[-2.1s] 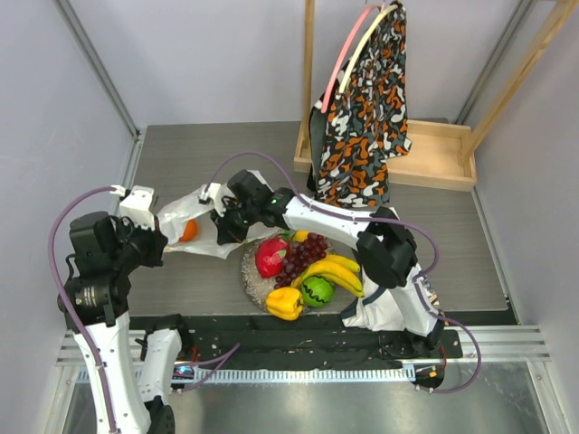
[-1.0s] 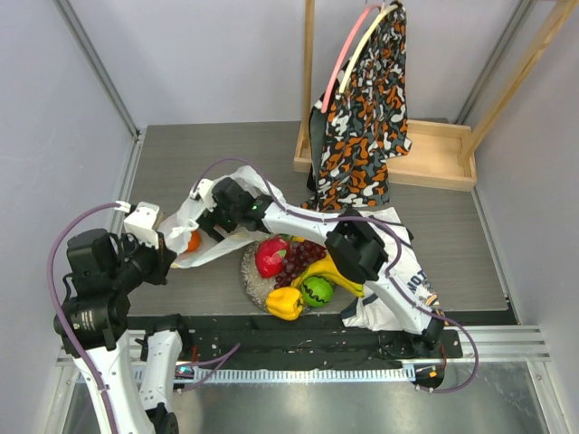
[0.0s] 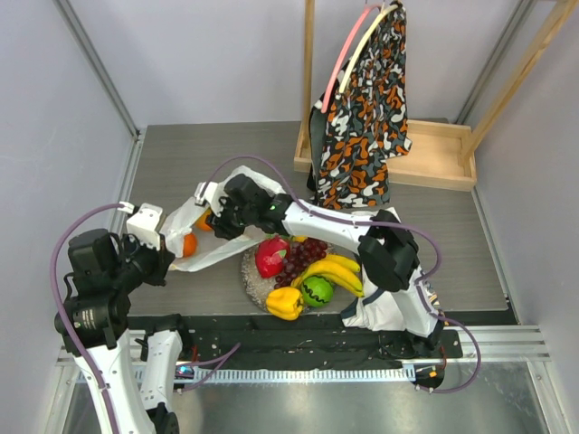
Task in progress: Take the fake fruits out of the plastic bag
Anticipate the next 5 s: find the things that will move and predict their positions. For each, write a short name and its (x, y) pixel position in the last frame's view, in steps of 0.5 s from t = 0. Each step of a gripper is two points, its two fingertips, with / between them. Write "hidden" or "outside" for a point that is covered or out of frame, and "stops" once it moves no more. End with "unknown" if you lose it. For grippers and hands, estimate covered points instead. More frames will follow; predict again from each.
white plastic bag: (222, 220) (220, 236) (220, 233) (219, 232) (220, 232) (218, 231) (214, 225) stops
green and orange mango: (210, 218) (215, 235) (209, 233) hidden (199, 231) (204, 227) (224, 215) (257, 263) (259, 285) (261, 290) (250, 293)
round orange fruit: (185, 245) (188, 248) (188, 248) (183, 248) (183, 249) (182, 249) (183, 239) (180, 227) (181, 230) stops
robot's left gripper: (173, 253)/(174, 254) (170, 257)/(170, 257) (170, 260)/(170, 260) (170, 260)/(170, 260) (170, 261)/(171, 262) (169, 264)/(170, 264) (165, 252)/(165, 252) (159, 241)/(159, 242) stops
robot's right gripper: (217, 235)/(221, 223) (222, 267)/(227, 251) (198, 243)/(213, 218) (202, 237)/(210, 224) (200, 237)/(207, 225) (222, 243)/(226, 232) (245, 227)/(246, 210) (280, 264)/(273, 249) (280, 280)/(271, 269) (283, 283)/(273, 272) (284, 282)/(265, 251)

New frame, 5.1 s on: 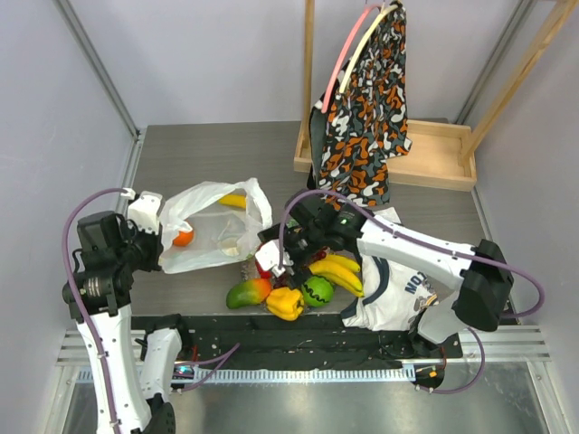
white plastic bag: (214, 227) (209, 228) (207, 238) (207, 237) (208, 236) (209, 236) (211, 236) (213, 237) (216, 233) (220, 228) (221, 228)
green and orange mango: (249, 293) (240, 308) (236, 314) (232, 316) (230, 319) (227, 321) (224, 320) (223, 319) hidden hidden (256, 277)
robot's left gripper: (161, 246)/(162, 246) (157, 244)/(166, 246) (157, 245)/(170, 248) (142, 238)/(169, 244) (126, 222)/(160, 226) (125, 226)/(159, 230) (128, 227)/(162, 231) (128, 225)/(162, 228) (127, 219)/(161, 223) (130, 220)/(166, 224) (166, 240)/(196, 262)
robot's right gripper: (282, 280)/(264, 248) (254, 281)/(239, 248) (246, 322)/(218, 300) (231, 301)/(220, 264) (220, 327)/(236, 299) (213, 319)/(232, 295) (220, 333)/(234, 306) (218, 313)/(225, 293) (240, 280)/(250, 263) (238, 292)/(255, 265) (247, 292)/(256, 255)

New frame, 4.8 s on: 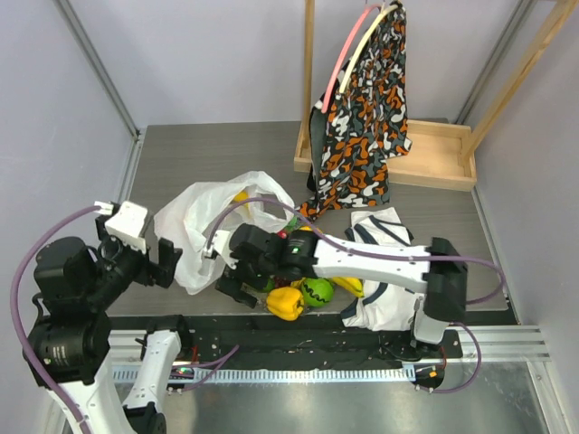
white plastic bag: (220, 228) (221, 228) (223, 226) (222, 224) (218, 216) (219, 219) (223, 217) (204, 239) (204, 236) (205, 234) (208, 232)
round orange fruit: hidden hidden hidden hidden (185, 235) (185, 237) (184, 235) (177, 250) (180, 245) (182, 241) hidden
single yellow banana: (237, 198) (237, 199) (237, 199) (234, 199) (224, 199) (223, 198) (222, 193) hidden hidden hidden (223, 203)
robot's left gripper: (146, 233)/(182, 247) (179, 239)/(201, 261) (203, 254)/(215, 275) (205, 277)/(206, 277) (170, 229)/(171, 230) (167, 243)/(168, 243) (171, 250)/(171, 251) (138, 264)/(138, 265) (157, 264)/(158, 264) stops
robot's right gripper: (238, 298)/(249, 265) (260, 255)/(273, 222) (260, 195)/(281, 170) (254, 199)/(273, 175) (225, 227)/(231, 212) (227, 225)/(235, 211) (228, 215)/(238, 196) (220, 263)/(227, 241) (226, 243)/(236, 219) (237, 235)/(246, 213) (200, 262)/(209, 238)

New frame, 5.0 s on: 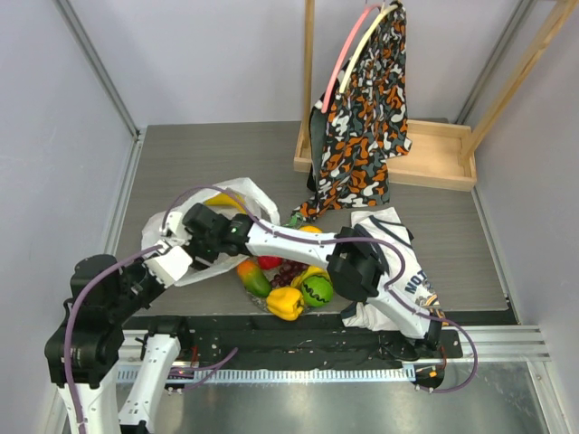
white plastic bag: (208, 231) (212, 231) (214, 234) (211, 236) (206, 237) (202, 239) (200, 238) (198, 236) (200, 244) (188, 262) (192, 259)
round orange fruit: hidden (187, 250) (190, 257) (208, 256) (243, 265) (272, 273) stops
single yellow banana: (223, 203) (219, 211) (219, 212) hidden hidden (213, 209) (212, 207) (208, 214) (213, 222) (208, 240) hidden
robot's left gripper: (160, 266)/(160, 266) (168, 258)/(169, 258) (174, 262)/(175, 262) (170, 272)/(171, 272) (174, 276)/(174, 276) (175, 276)/(175, 276) (174, 276)/(175, 276) (158, 269)/(159, 270) (146, 277)/(147, 278) (151, 277)/(152, 277) (154, 279)/(154, 279)
robot's right gripper: (196, 265)/(205, 241) (173, 256)/(189, 233) (174, 269)/(185, 250) (207, 253)/(215, 229) (276, 285)/(277, 257) (284, 287)/(281, 258) (261, 270)/(262, 232) (215, 251)/(222, 232) (197, 281)/(204, 263) (193, 244)/(203, 225) (200, 252)/(210, 234)

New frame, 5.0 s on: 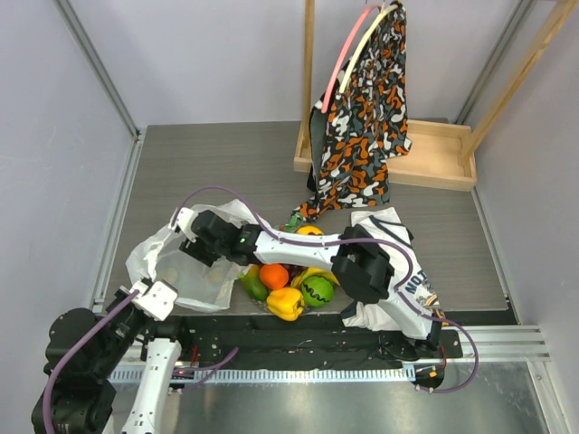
white plastic bag: (192, 259) (199, 242) (193, 248) (198, 255) (207, 258) (212, 251) (211, 241) (205, 245) (178, 266) (160, 260) (163, 253)
single yellow banana: hidden (208, 225) (205, 231) (197, 242) (190, 238) (203, 236) (195, 213) (188, 162) (217, 123) (283, 206) (293, 248)
robot's left gripper: (154, 279)/(154, 279) (143, 281)/(144, 281) (126, 290)/(127, 290) (143, 286)/(143, 286) (147, 287)/(147, 287) (122, 257)/(122, 258) (112, 243)/(113, 243) (122, 239)/(122, 239) (66, 230)/(67, 230) (75, 213)/(76, 212) (99, 211)/(99, 211)
robot's right gripper: (200, 252)/(210, 234) (215, 237)/(226, 220) (221, 238)/(233, 218) (224, 241)/(227, 233) (209, 236)/(213, 226) (217, 241)/(220, 231) (219, 222)/(222, 213) (185, 174)/(188, 166) (230, 129)/(237, 120) (311, 219)/(315, 210) (317, 254)/(321, 245)

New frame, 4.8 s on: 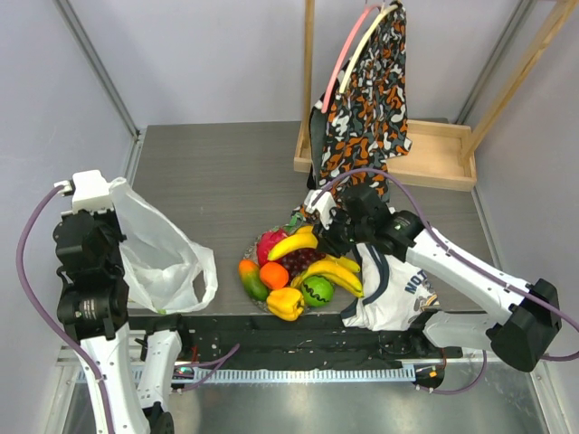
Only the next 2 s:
white plastic bag: (158, 256) (170, 249) (178, 240) (188, 240) (190, 242)
single yellow banana: (295, 244) (290, 254) (284, 258) (286, 264) (288, 266)
robot's left gripper: (95, 211)/(96, 211) (99, 215)/(100, 215) (100, 216)/(101, 216) (85, 217)/(127, 210) (110, 192)/(157, 195)
robot's right gripper: (318, 247)/(323, 238) (313, 259)/(318, 251) (307, 265)/(312, 258) (296, 262)/(313, 240) (326, 222)/(355, 205)

